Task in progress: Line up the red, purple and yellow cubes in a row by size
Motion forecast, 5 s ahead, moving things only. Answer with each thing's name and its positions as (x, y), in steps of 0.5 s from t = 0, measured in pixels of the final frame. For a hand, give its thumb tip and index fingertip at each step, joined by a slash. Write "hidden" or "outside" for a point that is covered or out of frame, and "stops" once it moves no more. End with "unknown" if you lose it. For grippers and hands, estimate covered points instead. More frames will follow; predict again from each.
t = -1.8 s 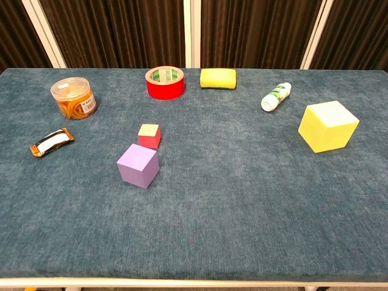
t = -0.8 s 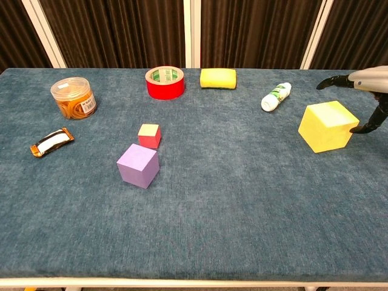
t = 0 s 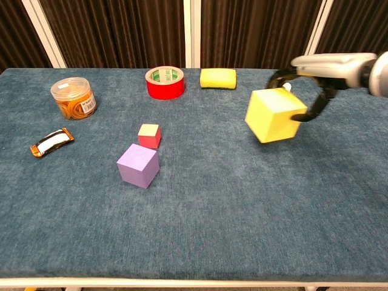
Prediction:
large yellow cube: (275, 115) (245, 112) (246, 116) stops
medium purple cube: (139, 165) (139, 165) (139, 165) (139, 165) (139, 165) (141, 164) (157, 141) (175, 117) (189, 120) (192, 120) (193, 123)
left robot hand: outside outside outside (44, 145)/(80, 96) (83, 160)/(116, 117) (121, 170)/(144, 138) (145, 147)/(161, 119) (165, 121)/(176, 96) (183, 123)/(189, 101) (188, 124)/(190, 103) (184, 124)/(191, 92)
right robot hand: (292, 118)/(267, 89) (257, 116)/(239, 89) (275, 109)/(251, 69) outside outside outside outside outside outside outside outside

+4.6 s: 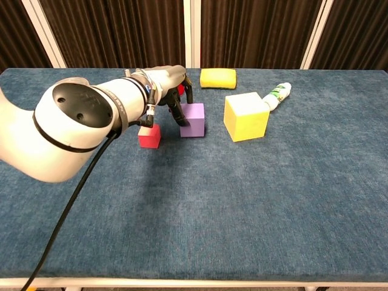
large yellow cube: (246, 116) (246, 116) (246, 116) (246, 116) (245, 116) (239, 114) (235, 117) (227, 118) (219, 118) stops
left robot hand: (188, 124)/(190, 102) (182, 124)/(191, 90) (149, 111)/(161, 69) (125, 103)/(140, 54) (118, 103)/(133, 50) (123, 105)/(139, 50) (120, 105)/(135, 51) (118, 108)/(135, 54) (118, 109)/(134, 54) (117, 109)/(133, 53) (114, 109)/(131, 55)
right robot hand: outside outside outside (290, 122)/(258, 78) (257, 124)/(236, 92) (248, 121)/(236, 91) (242, 123)/(233, 92) (233, 125)/(224, 94) (225, 124)/(217, 93) (224, 123)/(212, 86) (248, 106)/(233, 64)

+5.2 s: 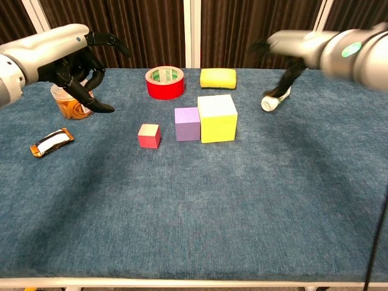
small red cube: (149, 136) (149, 136) (149, 136) (150, 135) (155, 125) (156, 126) (157, 128) (157, 128) (158, 128) (162, 128) (168, 128)
left robot hand: (113, 110)/(130, 56) (140, 127)/(152, 92) (147, 142)/(155, 116) (150, 142)/(152, 122) (156, 132)/(156, 113) (158, 132)/(158, 113) (157, 133)/(159, 115) (152, 122)/(158, 100) (138, 123)/(145, 94) (150, 128)/(159, 99) (158, 129)/(166, 99)

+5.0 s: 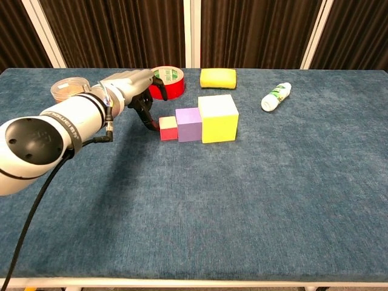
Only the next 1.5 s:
left robot hand: (158, 129)/(166, 99) (158, 130)/(166, 97) (81, 86)/(90, 41) outside

